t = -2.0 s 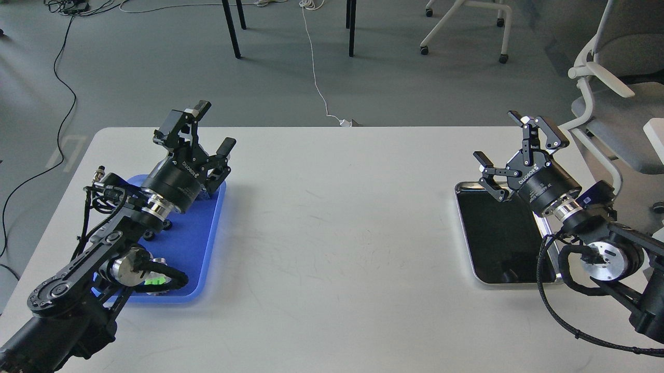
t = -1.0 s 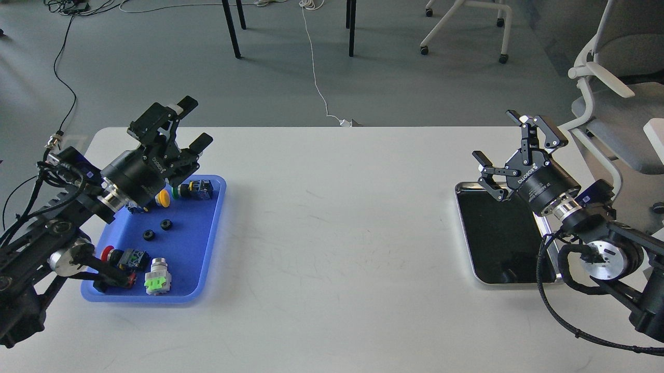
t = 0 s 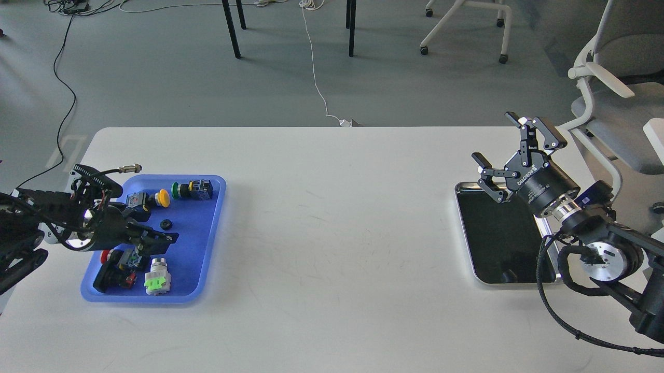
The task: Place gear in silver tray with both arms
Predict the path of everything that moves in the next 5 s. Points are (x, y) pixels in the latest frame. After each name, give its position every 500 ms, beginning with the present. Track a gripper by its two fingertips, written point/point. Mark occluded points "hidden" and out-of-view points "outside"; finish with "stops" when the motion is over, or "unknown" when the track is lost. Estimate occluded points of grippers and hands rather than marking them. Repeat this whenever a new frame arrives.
small black gear: (166, 225) (166, 225) (166, 225) (168, 225) (243, 190) (327, 221) (344, 247) stops
robot's left gripper: (176, 235)/(152, 219) (179, 232)/(158, 217) (175, 225)/(169, 221) (174, 221)/(170, 218) (247, 182)/(244, 178) (343, 219)/(341, 214) (357, 245)/(355, 239) (354, 260)/(344, 234) (386, 202)/(361, 178) (253, 75)/(265, 110) (183, 63)/(214, 100)
robot's right gripper: (507, 114)/(476, 152) (507, 114)/(476, 151) (508, 113)/(476, 150) (509, 113)/(478, 150) (517, 113)/(486, 149) (532, 115)/(500, 152) (533, 115)/(501, 151) (532, 115)/(500, 151) (526, 108)/(498, 146) (420, 151)/(442, 164) (365, 219)/(387, 194)

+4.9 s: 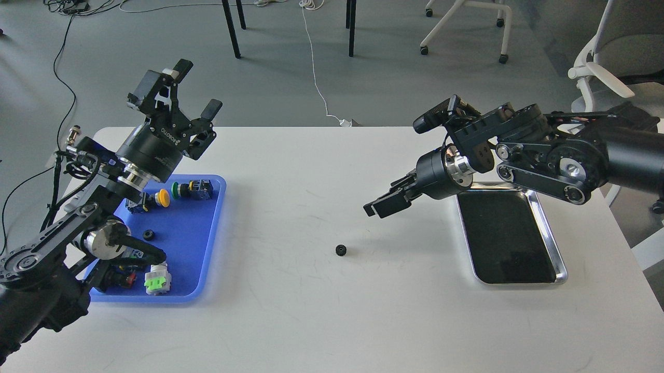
small black gear: (340, 250) (340, 250) (340, 250) (340, 250) (340, 250) (341, 249) (342, 248) (415, 197) (504, 205) (503, 217) (502, 221)
robot's left gripper: (184, 63)/(215, 100) (185, 64)/(216, 101) (181, 67)/(213, 104) (180, 70)/(213, 107) (180, 72)/(213, 108) (180, 72)/(213, 108) (180, 72)/(213, 108) (185, 75)/(218, 111) (200, 78)/(232, 114) (199, 78)/(231, 113) (194, 77)/(226, 113)
robot's right gripper: (367, 215)/(391, 192) (336, 251)/(349, 215) (330, 268)/(342, 232) (334, 264)/(345, 233) (335, 261)/(343, 241) (341, 256)/(345, 247) (342, 253)/(344, 246) (392, 186)/(395, 180) (502, 208)/(507, 202) (495, 230)/(515, 202) (453, 135)/(482, 125)

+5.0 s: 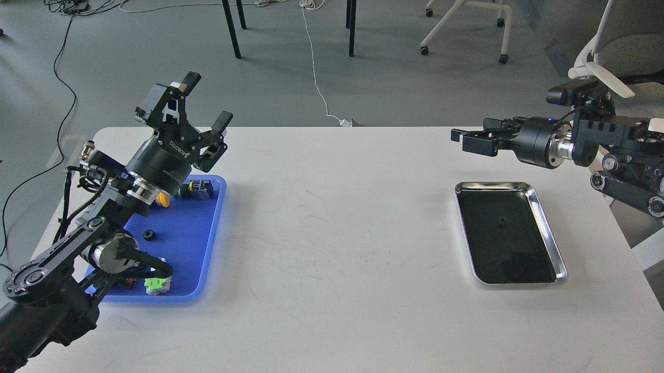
small black gear: (148, 235) (148, 235) hidden (148, 235) (149, 235) (171, 228) (281, 188) (371, 244) (381, 270) (374, 274) (373, 273)
robot's left gripper: (194, 77)/(226, 113) (246, 146)/(238, 163) (175, 218)/(146, 198) (164, 237)/(139, 220) (158, 237)/(148, 231) (157, 233)/(153, 231) (279, 183)/(276, 179) (401, 245)/(399, 240) (393, 267)/(391, 261) (385, 278)/(382, 269) (388, 288)/(376, 254)
robot's right gripper: (452, 131)/(481, 123) (456, 100)/(446, 138) (465, 112)/(446, 150) (472, 109)/(453, 147) (474, 110)/(456, 148) (474, 109)/(456, 148) (471, 97)/(452, 136) (433, 12)/(421, 61) (417, 20)/(408, 68) (418, 25)/(409, 73) (427, 23)/(418, 71)

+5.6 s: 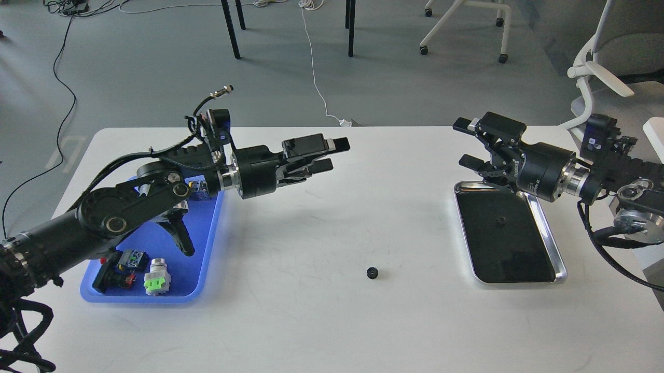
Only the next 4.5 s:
small black gear: (372, 273) (372, 273) (372, 273) (372, 273) (372, 273) (373, 273) (394, 216) (465, 218) (511, 244) (507, 255)
robot's left gripper: (337, 133)/(326, 158) (213, 65)/(239, 105) (220, 65)/(245, 105) (216, 64)/(241, 104) (216, 65)/(241, 105) (215, 66)/(240, 106) (217, 66)/(242, 106) (227, 66)/(252, 106) (237, 69)/(262, 109) (234, 70)/(259, 109)
robot's right gripper: (454, 132)/(460, 163) (418, 237)/(442, 226) (368, 278)/(382, 245) (365, 293)/(372, 262) (367, 289)/(371, 270) (369, 283)/(371, 274) (372, 239)/(374, 230) (485, 213)/(490, 205) (504, 255)/(522, 229) (459, 172)/(488, 161)

